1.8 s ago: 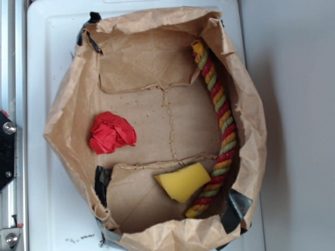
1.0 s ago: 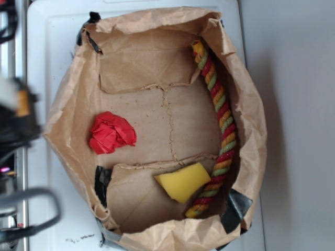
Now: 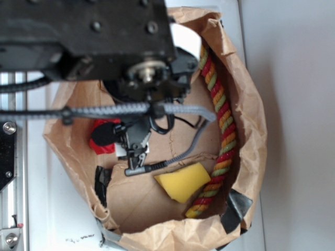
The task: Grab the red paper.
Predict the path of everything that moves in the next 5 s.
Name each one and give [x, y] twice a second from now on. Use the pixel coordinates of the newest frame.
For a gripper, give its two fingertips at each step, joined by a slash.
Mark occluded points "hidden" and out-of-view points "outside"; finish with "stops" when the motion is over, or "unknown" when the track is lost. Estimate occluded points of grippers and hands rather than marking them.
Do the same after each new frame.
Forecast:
crumpled red paper: [112, 133] [112, 133] hidden hidden hidden [116, 115] [111, 117] [103, 118] [96, 121] [90, 123] [85, 129]
robot's right gripper: [151, 81]/[157, 140] [156, 113]/[158, 167] [154, 125]/[155, 178] [141, 138]/[142, 189] [143, 134]/[145, 185] [148, 105]/[153, 151] [148, 96]/[153, 142] [146, 99]/[150, 144] [137, 103]/[140, 147] [131, 114]/[133, 142] [130, 122]/[131, 139]

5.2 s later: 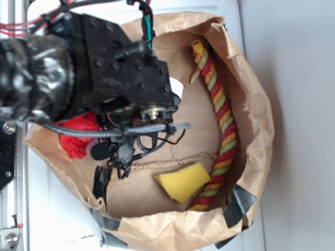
crumpled red paper: [82, 132] [91, 134] [93, 134] [138, 120] [150, 116] [150, 116] [150, 116] [150, 116] [152, 115] [158, 115] [161, 114]
robot's right gripper: [130, 126]/[131, 140] [147, 129]/[148, 143] [149, 122]/[152, 141] [151, 106]/[157, 152] [145, 108]/[149, 157] [148, 98]/[155, 145] [152, 89]/[161, 136] [158, 87]/[167, 134] [166, 90]/[175, 137] [175, 95]/[184, 140] [180, 98]/[188, 137]

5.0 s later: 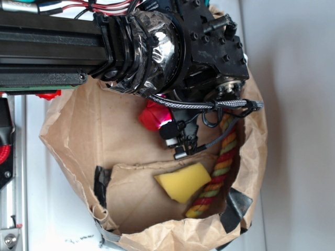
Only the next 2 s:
crumpled red paper: [161, 114] [156, 118] [162, 122] [163, 133] [160, 134]
robot's right gripper: [180, 98]/[188, 137] [173, 98]/[181, 135] [187, 110]/[195, 152] [187, 119]/[193, 168] [181, 124]/[186, 176]

